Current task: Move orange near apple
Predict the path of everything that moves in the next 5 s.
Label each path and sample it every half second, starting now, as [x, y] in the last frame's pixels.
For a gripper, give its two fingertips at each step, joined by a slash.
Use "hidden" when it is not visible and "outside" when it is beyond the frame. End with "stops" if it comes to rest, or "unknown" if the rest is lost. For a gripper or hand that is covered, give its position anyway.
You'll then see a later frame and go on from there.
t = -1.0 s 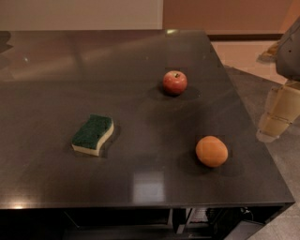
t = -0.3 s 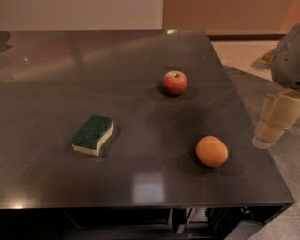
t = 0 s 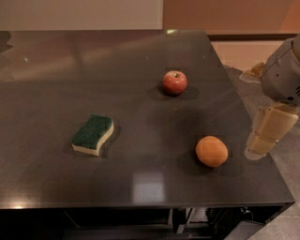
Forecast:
orange: [212, 151] [212, 151] [212, 151] [212, 151] [212, 152] [212, 152] [215, 142] [215, 120] [211, 104] [206, 97] [200, 96]
robot gripper: [252, 157]/[240, 77] [239, 171]/[225, 93] [229, 182]/[214, 106] [225, 188]/[208, 113] [220, 183]/[206, 122] [214, 173]/[206, 132] [213, 158]/[210, 127] [212, 136]/[211, 110] [208, 118]/[209, 96] [201, 110]/[203, 90] [195, 108]/[198, 89]

